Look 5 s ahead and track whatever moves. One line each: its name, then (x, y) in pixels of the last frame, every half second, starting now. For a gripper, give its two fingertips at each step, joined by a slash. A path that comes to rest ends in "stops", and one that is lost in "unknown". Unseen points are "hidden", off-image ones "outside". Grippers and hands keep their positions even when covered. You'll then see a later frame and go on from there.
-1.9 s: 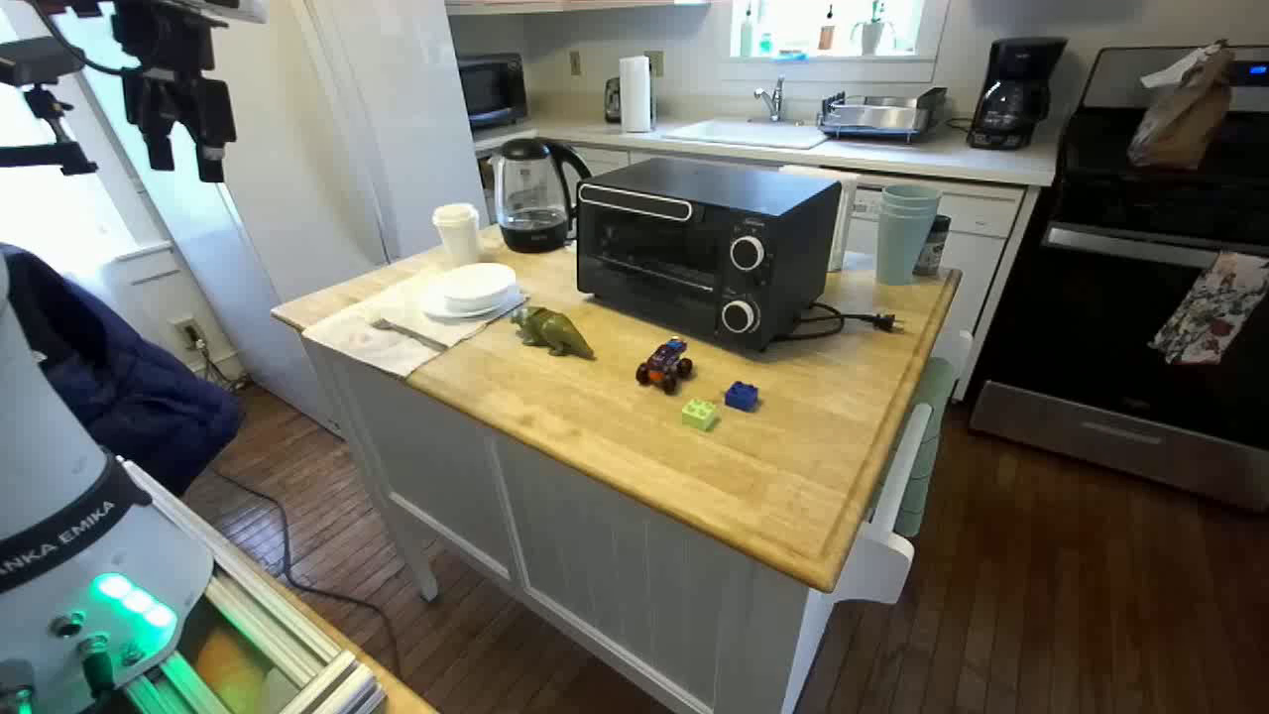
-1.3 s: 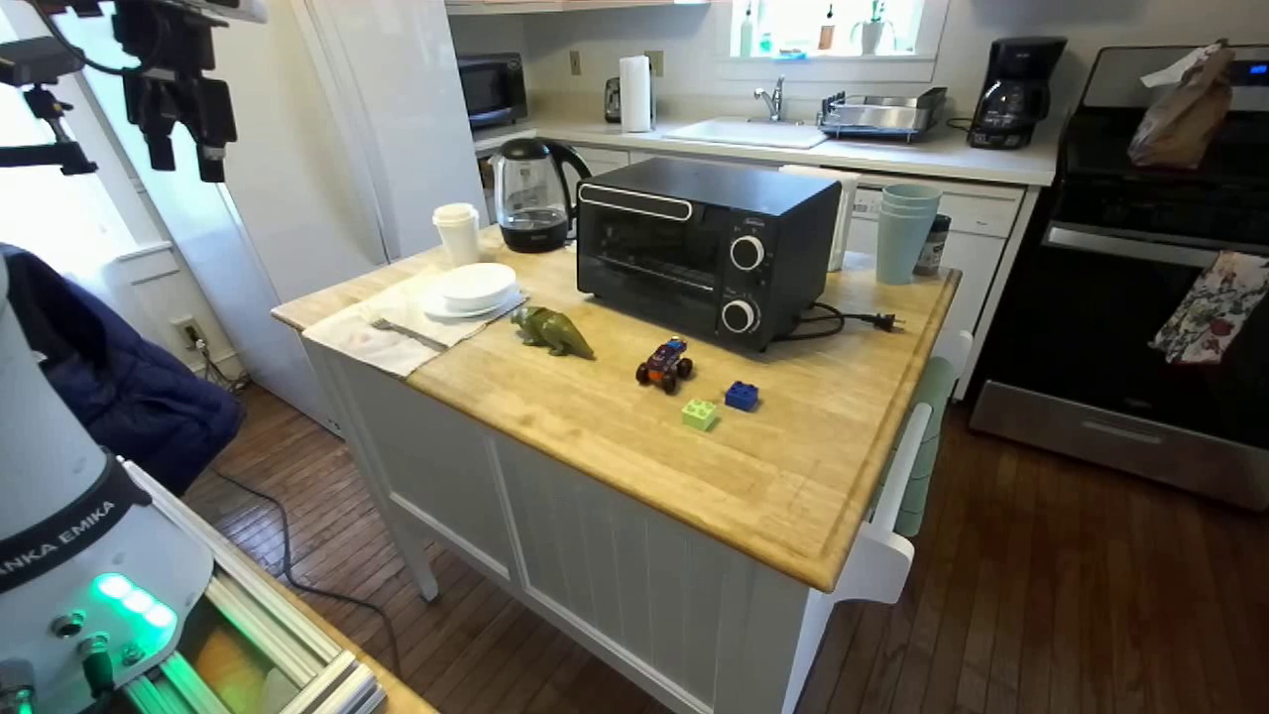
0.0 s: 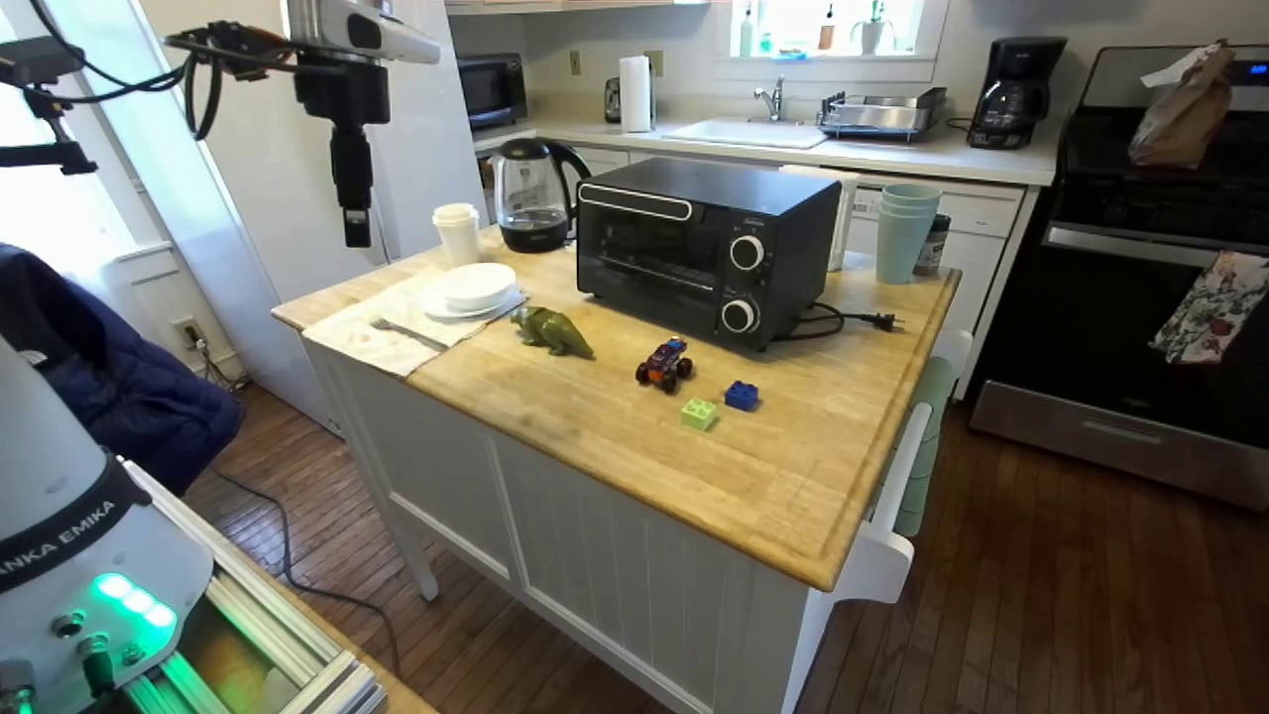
gripper: (362, 245)/(362, 228) (363, 246)/(363, 229) (420, 277)/(438, 256) (500, 311)/(521, 283) (568, 341)/(585, 304) (582, 352)/(598, 314) (588, 357)/(604, 318) (621, 382)/(634, 338) (659, 388)/(671, 343) (682, 406)/(692, 362) (693, 415)/(705, 372)

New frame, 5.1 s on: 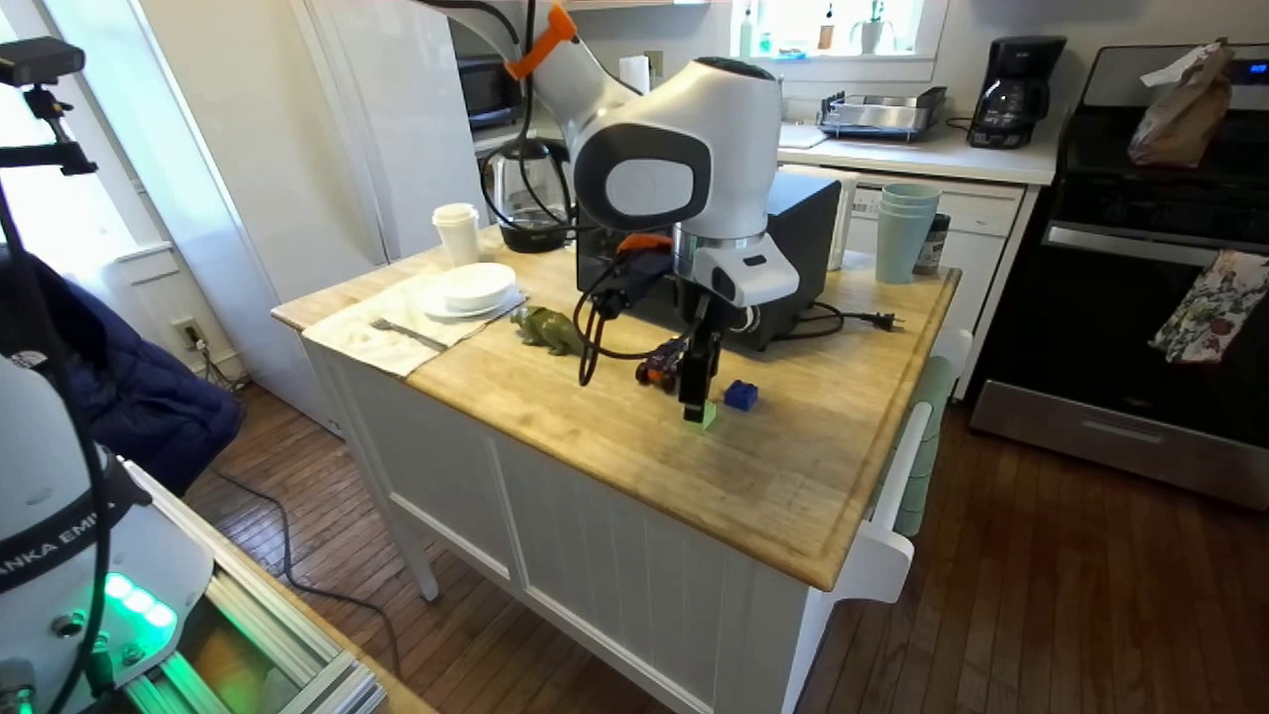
light green toy brick: (700, 415) (700, 415) (700, 415) (700, 415) (704, 406) (697, 384) (670, 343) (650, 338) (648, 339) (630, 331) (593, 316)
gripper: (694, 418)/(708, 375) (689, 425)/(710, 382) (688, 426)/(713, 385) (688, 424)/(713, 389) (694, 417)/(706, 402) (691, 392)/(702, 377) (662, 354)/(672, 337) (640, 350)/(651, 334) (640, 350)/(651, 334) (626, 341)/(636, 326) (583, 326)/(595, 312)

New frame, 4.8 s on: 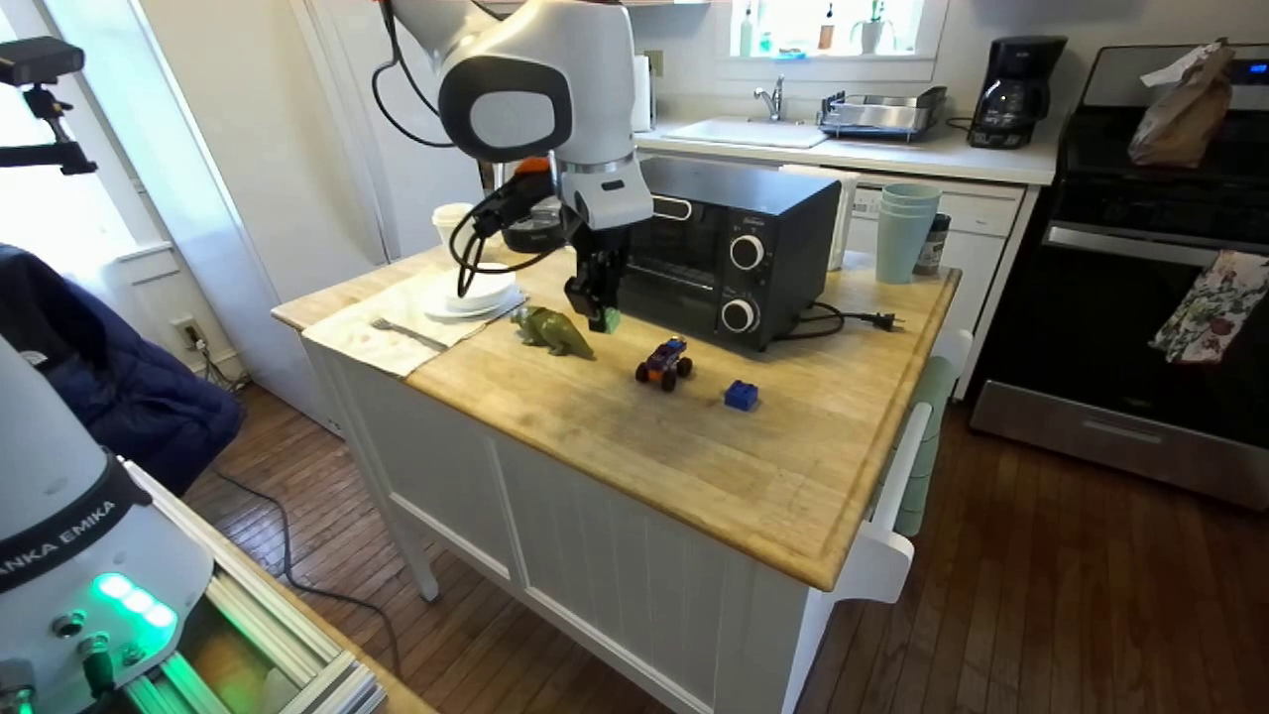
light green toy brick: (607, 319) (571, 310) (554, 303) stops
gripper: (600, 330)/(611, 315) (564, 321)/(577, 307) (544, 313)/(558, 300) stops

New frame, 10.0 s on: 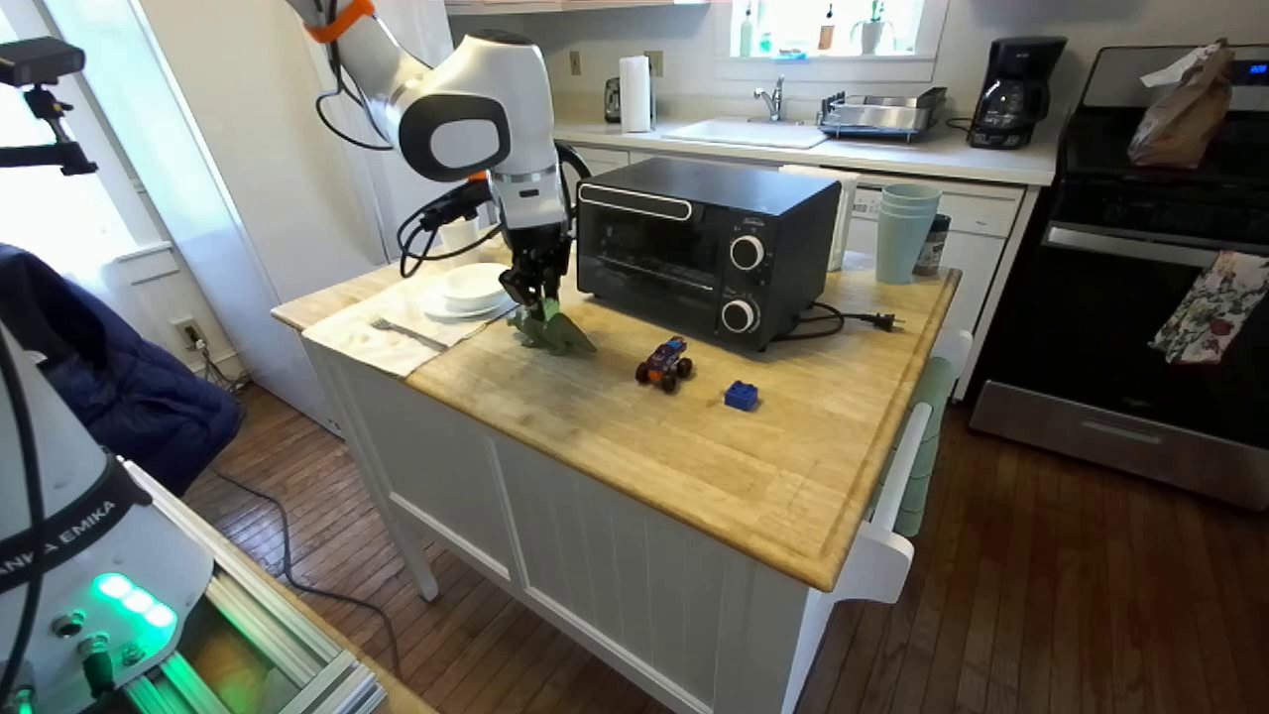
gripper: (539, 318)/(552, 306) (539, 318)/(552, 306) (530, 332)/(554, 310) (528, 329)/(561, 300) (550, 311)/(579, 279) (565, 302)/(591, 269) (581, 317)/(609, 284) (626, 349)/(656, 314) (662, 361)/(686, 324) (664, 365)/(688, 328) (689, 379)/(707, 341)

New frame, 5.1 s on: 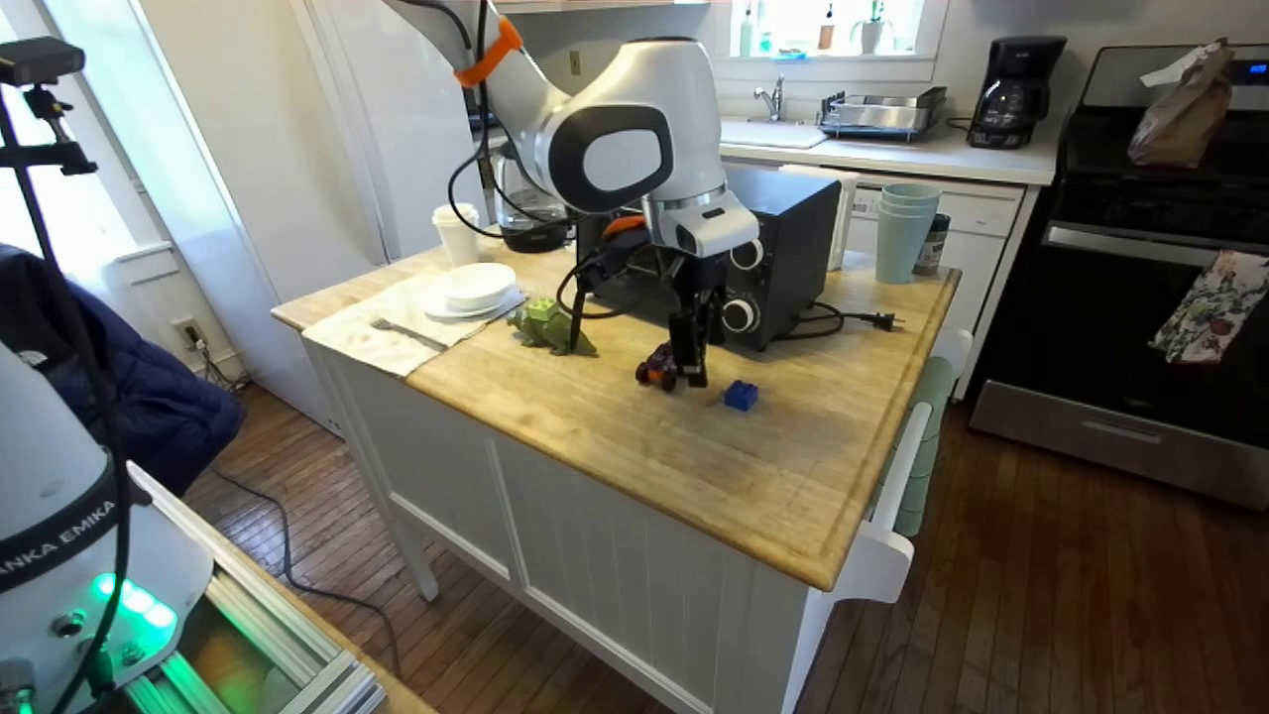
blue toy brick: (742, 397) (742, 397) (742, 397) (742, 397) (742, 397) (739, 394) (731, 385) (712, 357) (690, 352) (667, 347) (650, 343)
gripper: (699, 383)/(715, 345) (723, 400)/(734, 363) (737, 409)/(743, 373) (735, 410)/(743, 373) (736, 414)/(743, 384) (738, 408)/(742, 393) (734, 397)/(738, 383) (713, 367)/(717, 353) (655, 356)/(662, 342) (650, 357)/(657, 343) (650, 345)/(656, 332)

